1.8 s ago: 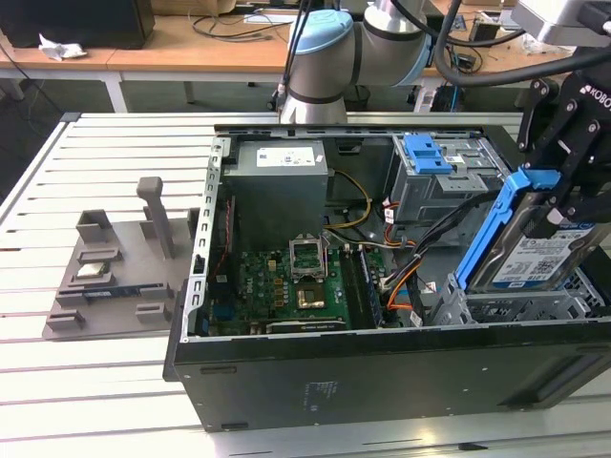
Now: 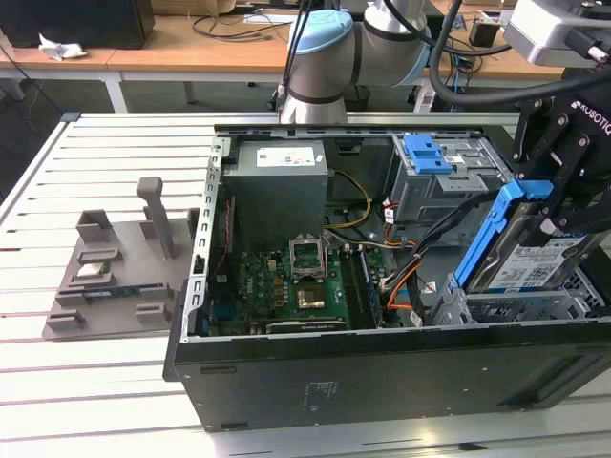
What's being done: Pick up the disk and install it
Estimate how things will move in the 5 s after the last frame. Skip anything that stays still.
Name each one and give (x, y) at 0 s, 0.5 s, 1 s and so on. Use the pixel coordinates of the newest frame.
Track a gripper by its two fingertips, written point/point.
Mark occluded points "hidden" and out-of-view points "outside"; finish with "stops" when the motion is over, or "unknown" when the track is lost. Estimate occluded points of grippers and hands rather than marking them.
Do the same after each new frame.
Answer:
hard disk in blue caddy: (526, 242) (525, 244) (512, 266) (493, 302) stops
gripper: (513, 215)/(526, 238) (512, 217)/(525, 240) (507, 224)/(520, 247) (501, 227)/(518, 257) (505, 238)/(511, 249) (507, 244)/(508, 244) (507, 245)/(507, 245) (506, 246)/(507, 246) (506, 247)/(506, 247) (507, 248)/(508, 248) (528, 244)/(528, 245)

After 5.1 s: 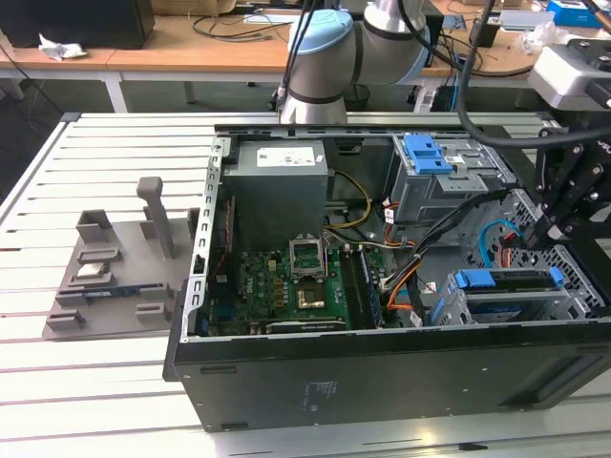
gripper: (535, 242)/(535, 243) (544, 225)/(544, 226) (536, 221)/(536, 221) (540, 220)/(540, 221) (539, 223)/(540, 223) (539, 223)/(540, 223) (535, 217)/(544, 230) (533, 215)/(545, 233) (527, 218)/(539, 236) (525, 223)/(536, 241) (524, 224)/(536, 242)

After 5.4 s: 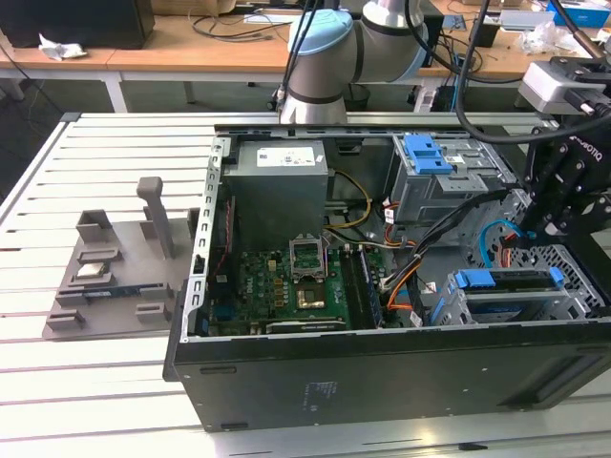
red-wired power cable with black connector: (521, 244) (518, 244) (518, 244) (521, 247) (523, 250) (522, 254) (521, 259) stops
gripper: (525, 225)/(536, 242) (528, 231)/(532, 236) (529, 231)/(532, 236) (531, 236)/(534, 240) (537, 247)/(540, 252) (532, 253)/(535, 259) (533, 261)/(537, 266) (531, 262)/(535, 267) stops

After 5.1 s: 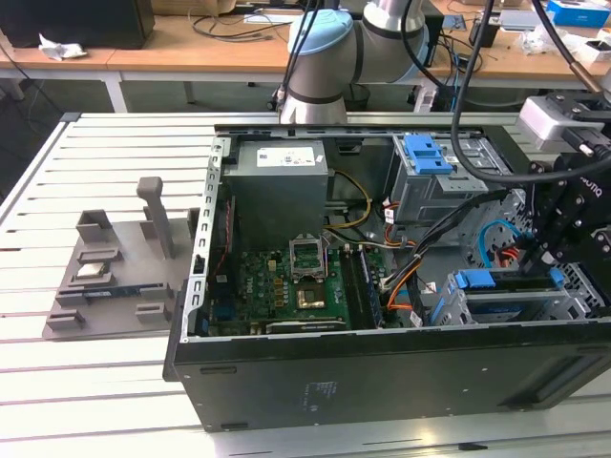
gripper: (528, 263)/(531, 268) (526, 265)/(530, 270) (525, 267)/(528, 272) (524, 268)/(528, 273) (523, 268)/(527, 274) (521, 263)/(531, 278) (527, 255)/(537, 269) (538, 239)/(548, 253) (552, 232)/(552, 232) stops

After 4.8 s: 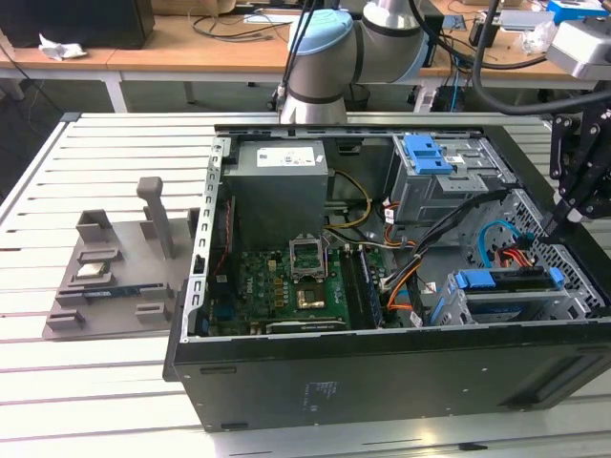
gripper: (554, 229)/(554, 230) (554, 229)/(554, 230) (553, 229)/(555, 230) (548, 222)/(560, 237) (534, 225)/(545, 240) (525, 231)/(536, 246) (522, 230)/(532, 245) (520, 232)/(531, 247) (520, 232)/(531, 247) (524, 237)/(527, 242) (525, 241)/(528, 246)

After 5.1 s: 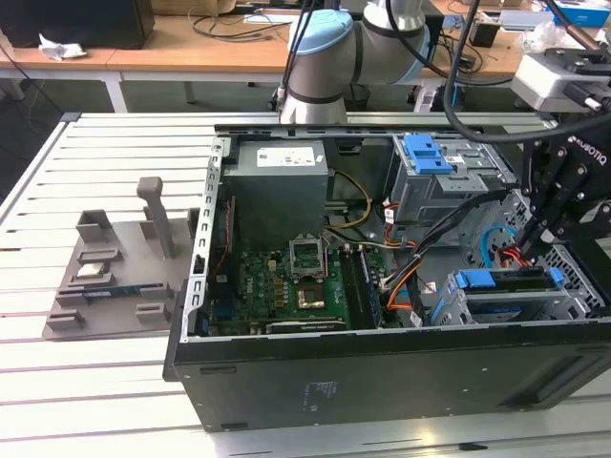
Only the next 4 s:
gripper: (526, 243)/(529, 248) (522, 252)/(525, 256) (519, 255)/(522, 260) (517, 258)/(520, 263) (515, 262)/(518, 266) stops

